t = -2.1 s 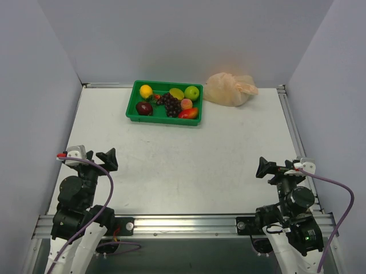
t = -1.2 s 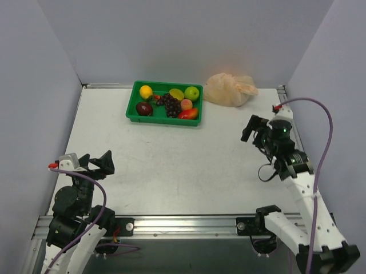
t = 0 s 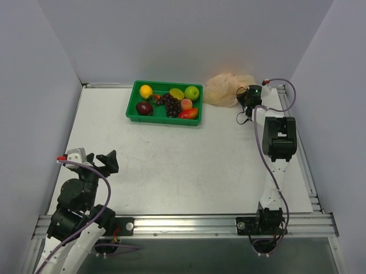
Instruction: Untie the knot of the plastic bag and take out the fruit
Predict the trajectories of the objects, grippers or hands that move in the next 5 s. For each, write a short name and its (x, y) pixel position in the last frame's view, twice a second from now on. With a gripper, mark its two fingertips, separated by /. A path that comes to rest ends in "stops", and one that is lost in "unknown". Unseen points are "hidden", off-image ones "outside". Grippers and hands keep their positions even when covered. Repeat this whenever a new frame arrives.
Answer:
translucent orange plastic bag: (228, 90) (239, 110) (222, 140) (195, 159) (191, 164) (194, 165) (190, 172) (186, 175) (182, 169) (177, 160) (170, 158)
robot's left gripper: (93, 154)/(114, 150) (97, 153)/(118, 151) (110, 153)/(130, 153) (129, 158)/(147, 160) (159, 150)/(177, 153) (177, 155)/(194, 157) (174, 173)/(174, 173) (171, 173)/(172, 173) (156, 168)/(156, 168) (142, 137)/(142, 137) (146, 145)/(147, 145)
robot's right gripper: (239, 95)/(239, 96) (250, 116)/(250, 116) (227, 156)/(227, 156) (193, 179)/(207, 179) (214, 175)/(233, 174) (221, 166)/(241, 163) (201, 167)/(219, 160) (185, 170)/(198, 162) (202, 164)/(202, 164) (218, 155)/(218, 155) (190, 161)/(202, 153)

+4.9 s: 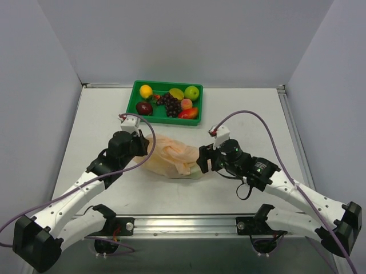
bumpy round green fruit: (194, 172) hidden hidden (182, 179) (181, 181) (180, 180) (181, 181) (182, 182) (186, 180) (185, 177) (184, 175)
robot's left gripper: (147, 141)/(148, 141) (144, 144)/(145, 144) (139, 144)/(140, 144) (128, 146)/(129, 146) (129, 141)/(148, 143) (154, 149)/(175, 158) (152, 148)/(173, 155) (131, 142)/(152, 144) (110, 130)/(129, 129) (125, 136)/(125, 136) (130, 137)/(131, 137)
robot's right gripper: (198, 161)/(211, 155) (172, 160)/(181, 147) (176, 151)/(176, 151) (209, 150)/(209, 150) (200, 158)/(200, 158) (197, 159)/(197, 159) (196, 160)/(196, 160) (204, 154)/(204, 154) (219, 138)/(219, 138) (207, 146)/(221, 140) (182, 146)/(195, 129)

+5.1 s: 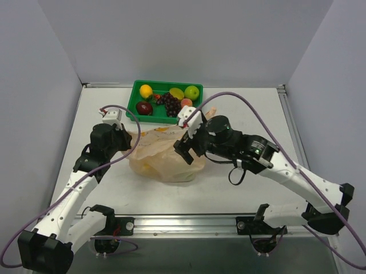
translucent orange plastic bag: (168, 154) (166, 155) (162, 160) (164, 164) (167, 168) (173, 169) (172, 168) (169, 169) (171, 169) (175, 158) (178, 157)
bumpy round green fruit: (184, 175) (184, 175) hidden hidden hidden (186, 171) (184, 169) (181, 170) (182, 170) hidden (184, 156)
round yellow-orange fruit: (148, 168) (147, 169) hidden hidden hidden (163, 168) (162, 166) (161, 167) (162, 165) hidden (162, 154)
yellow pear: hidden hidden hidden hidden hidden hidden (173, 163) (172, 163) hidden hidden (176, 152)
robot's left gripper: (130, 137)/(131, 137) (129, 136)/(129, 136) (129, 144)/(129, 144) (134, 151)/(134, 151) (137, 152)/(137, 152) (140, 163)/(141, 163) (136, 157)/(151, 155) (136, 163)/(156, 159) (133, 174)/(147, 170) (134, 156)/(139, 155) (142, 151)/(147, 152)
robot's right gripper: (176, 150)/(188, 132) (166, 163)/(170, 154) (168, 200)/(168, 200) (163, 209)/(169, 193) (158, 171)/(169, 155) (207, 168)/(207, 168) (198, 166)/(199, 165) (192, 164)/(193, 164) (197, 159)/(198, 159) (209, 153)/(214, 153) (194, 149)/(207, 140)

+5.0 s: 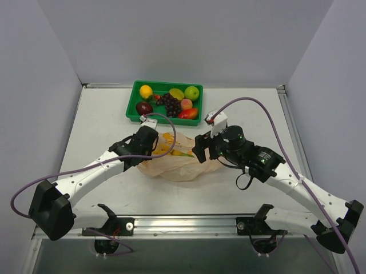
translucent orange plastic bag: (178, 157) (177, 157) (173, 160) (173, 162) (173, 164) (175, 161) (177, 157) (181, 155) (182, 155) (182, 152) (180, 152)
bumpy round green fruit: (184, 156) hidden hidden hidden (186, 166) (187, 162) (192, 155) (193, 154) hidden (190, 153) (188, 150)
brown kiwi: hidden hidden (170, 165) hidden (171, 168) (174, 166) (179, 162) (181, 161) (181, 160) (181, 158) (178, 160)
round yellow-orange fruit: (162, 154) (165, 154) (163, 156) (166, 156) (165, 158) (166, 157) (169, 155) stops
yellow pear: (176, 152) (176, 152) hidden hidden hidden (179, 155) (183, 150) (183, 150) hidden hidden hidden
robot's left gripper: (142, 151)/(147, 152) (144, 151)/(148, 151) (144, 152)/(148, 152) (144, 152)/(148, 152) (146, 153)/(150, 153) (148, 154)/(152, 154) (150, 155)/(153, 156) (151, 156)/(154, 156) (151, 156)/(154, 156) (151, 156)/(154, 156) (142, 153)/(145, 154)
robot's right gripper: (194, 149)/(207, 140) (180, 163)/(190, 153) (173, 186)/(173, 186) (167, 202)/(172, 190) (179, 167)/(189, 157) (199, 162)/(201, 161) (207, 149)/(207, 149) (192, 149)/(206, 146) (184, 155)/(197, 150) (183, 155)/(198, 150) (179, 156)/(191, 149)

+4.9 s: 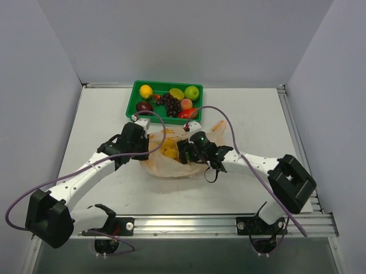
translucent orange plastic bag: (181, 151) (176, 155) (179, 155) (179, 155) (178, 155) (177, 155) (173, 165) (173, 164) (173, 163) stops
bumpy round green fruit: (189, 154) (177, 130) (183, 103) (178, 109) stops
brown kiwi: (179, 159) (174, 164) (174, 163) (174, 163) (174, 163) (174, 163) hidden (172, 168) (172, 168) (178, 158) (189, 114)
round yellow-orange fruit: (170, 154) (166, 156) (166, 155) (166, 155) (166, 155) (166, 154) (164, 160) stops
yellow pear: hidden (178, 147) (181, 148) (181, 148) (181, 147) hidden hidden hidden hidden hidden (182, 157)
robot's left gripper: (145, 154)/(149, 154) (136, 156)/(140, 156) (142, 163)/(146, 164) (141, 164)/(146, 164) (140, 162)/(145, 163) stops
robot's right gripper: (181, 156)/(193, 151) (173, 137)/(184, 129) (182, 106)/(194, 103) (174, 107)/(188, 103) (176, 118)/(188, 112) (173, 158)/(179, 153) (165, 185)/(171, 180) (163, 170)/(176, 163) (167, 171)/(179, 167) (166, 163)/(176, 158) (179, 108)/(189, 105)

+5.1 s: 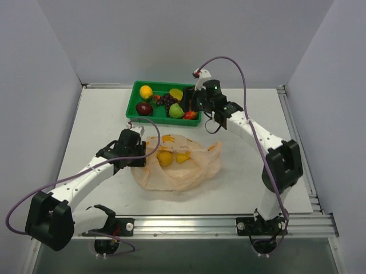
translucent orange plastic bag: (176, 163) (176, 163) (176, 162) (174, 162) (174, 160) (176, 155) (177, 153) stops
round yellow-orange fruit: (165, 158) (165, 158) (165, 158) (164, 158) (164, 156) (166, 151) (169, 147) (176, 129) (168, 103) (159, 111) (159, 110)
yellow pear: (182, 157) (182, 157) (182, 156) hidden hidden hidden hidden (180, 145) stops
robot's left gripper: (138, 161)/(146, 162) (139, 162)/(147, 162) (139, 162)/(146, 162) (138, 160)/(146, 160) (139, 161)/(147, 161) (142, 162)/(149, 162) (141, 162)/(148, 162) (140, 161)/(147, 162) (145, 166)/(152, 166) (145, 166)/(152, 167) (143, 164)/(150, 164)
robot's right gripper: (181, 103)/(190, 100) (187, 101)/(201, 100) (187, 105)/(203, 102) (164, 152)/(173, 143) (158, 161)/(171, 157) (160, 150)/(174, 150) (163, 152)/(173, 150) (165, 124)/(175, 120) (156, 103)/(165, 99) (150, 103)/(165, 96) (166, 112)/(181, 104)

